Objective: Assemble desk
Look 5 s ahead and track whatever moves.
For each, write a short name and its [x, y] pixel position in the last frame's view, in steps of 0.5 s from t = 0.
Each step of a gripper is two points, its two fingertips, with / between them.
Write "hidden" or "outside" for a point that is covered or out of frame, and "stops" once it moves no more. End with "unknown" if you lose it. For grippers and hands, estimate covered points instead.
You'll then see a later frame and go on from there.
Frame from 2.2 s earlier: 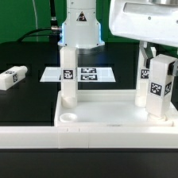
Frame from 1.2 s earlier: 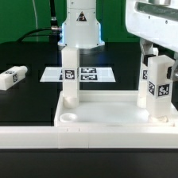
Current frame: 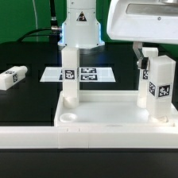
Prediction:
gripper: [147, 69]/outside [145, 71]/outside [155, 71]/[173, 71] [155, 70]/[173, 72] [155, 70]/[171, 74] [160, 69]/[169, 74] [156, 66]/[176, 77] [151, 67]/outside [148, 69]/outside [144, 71]/outside [155, 71]/[173, 72]

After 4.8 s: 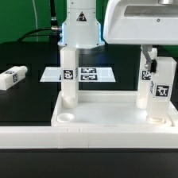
gripper: [155, 71]/[173, 72] [153, 71]/[172, 73] [156, 70]/[170, 75] [159, 70]/[168, 76] [152, 66]/outside [147, 68]/outside [146, 70]/outside [152, 71]/outside [156, 71]/[174, 72] [154, 71]/[171, 74] [154, 70]/[165, 75]

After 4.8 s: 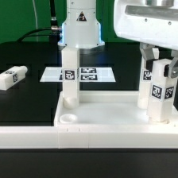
gripper: [153, 70]/[167, 75] [154, 70]/[165, 76] [146, 69]/outside [144, 71]/outside [144, 73]/outside [154, 74]/[172, 73] [154, 73]/[172, 74] [155, 72]/[171, 76] [158, 72]/[168, 77] [157, 69]/[173, 79] [158, 70]/outside

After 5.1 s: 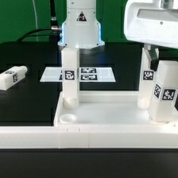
white desk leg: [165, 92] [165, 92] [165, 92] [164, 92] [162, 93] [162, 93] [162, 93] [162, 93] [162, 93] [160, 93] [157, 93]
white desk top with legs: [115, 112] [115, 112] [115, 112] [115, 112] [115, 112] [115, 112] [115, 112] [115, 112] [115, 112] [113, 111] [110, 110]
gripper: [157, 71]/outside [152, 72]/outside [153, 74]/outside [159, 74]/[176, 75] [154, 74]/[172, 76] [153, 73]/[166, 78] [151, 72]/[170, 80] [143, 70]/outside [142, 73]/outside [141, 74]/outside [152, 74]/[170, 75]

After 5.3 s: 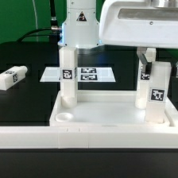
white desk leg: [158, 93] [156, 93] [162, 94] [161, 93] [161, 93] [161, 93] [161, 93] [162, 93] [162, 93] [153, 93] [143, 93]
white desk top with legs: [110, 111] [110, 110] [115, 112] [115, 112] [115, 112] [115, 112] [115, 112] [115, 112] [115, 112] [109, 109] [103, 107]
gripper: [151, 74]/[169, 75] [147, 74]/[164, 78] [153, 73]/[164, 78] [154, 72]/[164, 80] [149, 71]/[176, 82] [145, 74]/outside [145, 75]/outside [145, 77]/outside [155, 77]/[172, 77] [149, 76]/[166, 78] [137, 75]/[153, 79]

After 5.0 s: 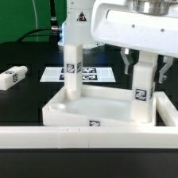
white desk leg: [143, 93] [156, 87] stops
white desk top with legs: [103, 107] [108, 108] stops
gripper: [137, 75]/[153, 79] [124, 58]/[161, 64] [105, 47]/[141, 51] [78, 38]/[111, 41] [39, 35]/[68, 37] [23, 38]/[49, 40] [6, 48]/[30, 51] [5, 55]/[27, 59] outside/[18, 64] outside/[19, 68] outside/[20, 69]

